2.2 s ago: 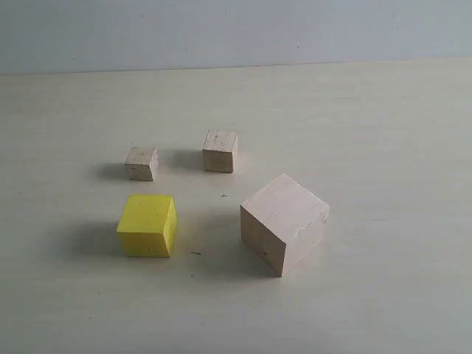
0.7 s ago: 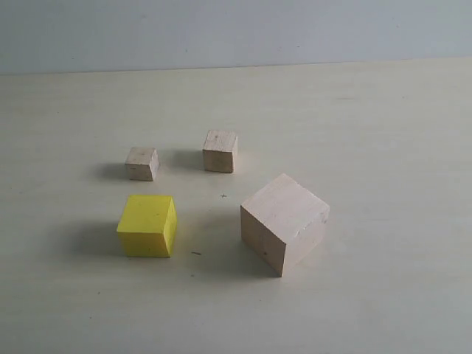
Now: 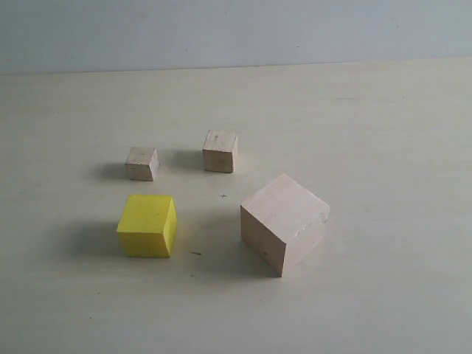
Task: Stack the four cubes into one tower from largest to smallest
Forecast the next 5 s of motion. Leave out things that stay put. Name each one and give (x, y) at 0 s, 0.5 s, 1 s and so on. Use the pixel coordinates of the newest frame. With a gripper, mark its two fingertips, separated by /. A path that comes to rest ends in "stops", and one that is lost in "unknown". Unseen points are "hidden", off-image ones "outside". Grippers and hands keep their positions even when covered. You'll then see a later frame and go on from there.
large wooden cube: (284, 223) (284, 223) (284, 223) (284, 223) (282, 222) (250, 197) (223, 177) (218, 172) (218, 172) (221, 172) (231, 173)
robot's right gripper: outside (373, 143)/(373, 143) (358, 166)/(359, 166) (321, 223)/(357, 214) (308, 245)/(341, 235) (278, 214)/(310, 208) (248, 167)/(280, 164) (251, 148)/(283, 142) (177, 136)/(202, 134) (145, 157)/(168, 155) (177, 171)/(200, 167)

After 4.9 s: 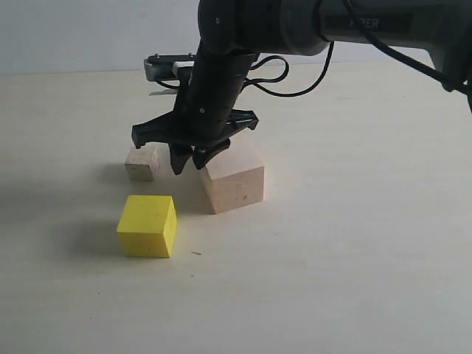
large wooden cube: (230, 173) (233, 173) (243, 167) (256, 169) stops
medium wooden cube: hidden hidden (218, 145) (218, 145) (218, 145) (218, 145) (218, 145) (212, 146) (198, 148) stops
robot's right gripper: (173, 170)/(196, 166) (172, 156)/(195, 152) (192, 144)/(214, 139) (198, 158)/(221, 153) (194, 119)/(217, 114) (221, 97)/(242, 96) (230, 117)/(249, 116) (243, 130)/(243, 129) (217, 128)/(217, 128) (282, 81)/(282, 81) (292, 160)/(292, 160)

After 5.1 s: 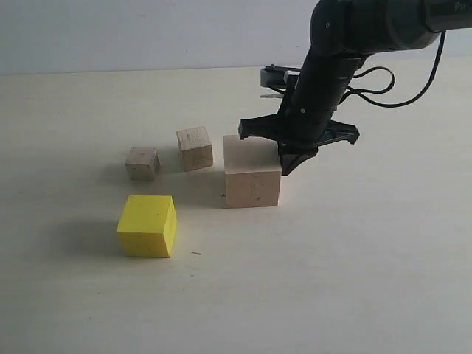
large wooden cube: (252, 170) (242, 170) stops
robot's left gripper: outside outside outside outside outside outside outside outside (60, 209)/(107, 210) (121, 200)/(169, 203) (112, 192)/(166, 196)
robot's right gripper: (279, 172)/(280, 172) (271, 175)/(271, 175) (271, 170)/(272, 170) (274, 175)/(274, 175) (272, 178)/(272, 178) (275, 171)/(276, 171) (270, 159)/(270, 159) (303, 118)/(303, 118) (360, 100)/(360, 100) (423, 70)/(423, 70) (447, 64)/(448, 64)

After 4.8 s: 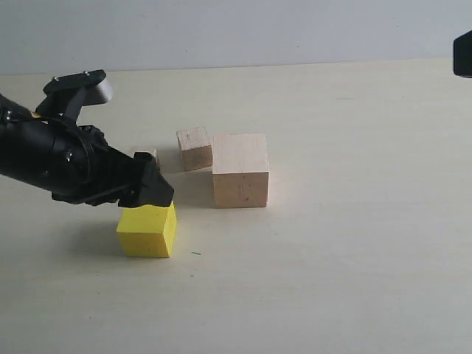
yellow cube: (147, 226) (147, 226) (142, 228) (144, 229) (144, 229) (142, 229) (146, 216) (171, 151) (195, 131) (219, 122) (243, 124)
robot's left gripper: (121, 197)/(172, 202) (132, 197)/(185, 203) (118, 205)/(171, 216) (118, 205)/(171, 216) (118, 198)/(171, 209) (120, 210)/(172, 220) (124, 213)/(168, 221) (145, 150)/(195, 149) (186, 99)/(238, 93) (198, 109)/(246, 107) (221, 111)/(268, 108)

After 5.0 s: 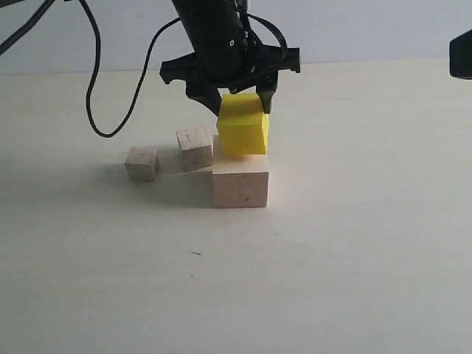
yellow cube: (243, 124) (235, 130) (241, 131) (241, 132) (240, 133) stops
robot's left gripper: (221, 111)/(268, 108) (213, 120)/(260, 115) (217, 122)/(265, 115) (217, 122)/(265, 115) (216, 122)/(263, 115) (215, 123)/(263, 116) (215, 126)/(262, 119) (214, 127)/(263, 119) (207, 135)/(275, 125) (211, 136)/(279, 128) (209, 109)/(282, 100)
robot's right gripper: (444, 63)/(444, 63) (444, 64)/(444, 64) (444, 64)/(444, 65) (444, 65)/(445, 65) (444, 65)/(445, 65) (444, 66)/(445, 66) (444, 66)/(445, 66) (444, 66)/(445, 66) (444, 66)/(445, 66) (445, 71)/(445, 71) (445, 75)/(446, 75)

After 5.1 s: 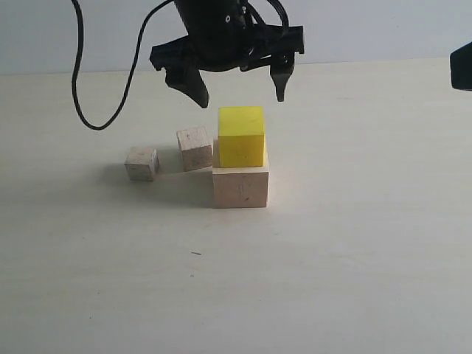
robot's left gripper: (208, 104)/(281, 98) (201, 43)/(280, 49) (95, 57)/(150, 103) (80, 127)/(103, 183) (128, 138)/(162, 181) (132, 132)/(166, 175) (129, 117)/(156, 163) (147, 112)/(158, 161) (164, 98)/(172, 150) (178, 105)/(186, 156) (179, 116)/(191, 163)
robot's right gripper: (445, 75)/(446, 75) (445, 75)/(446, 75) (445, 75)/(446, 75) (445, 72)/(445, 72) (449, 85)/(449, 85) (450, 88)/(451, 88) (447, 74)/(447, 74) stops

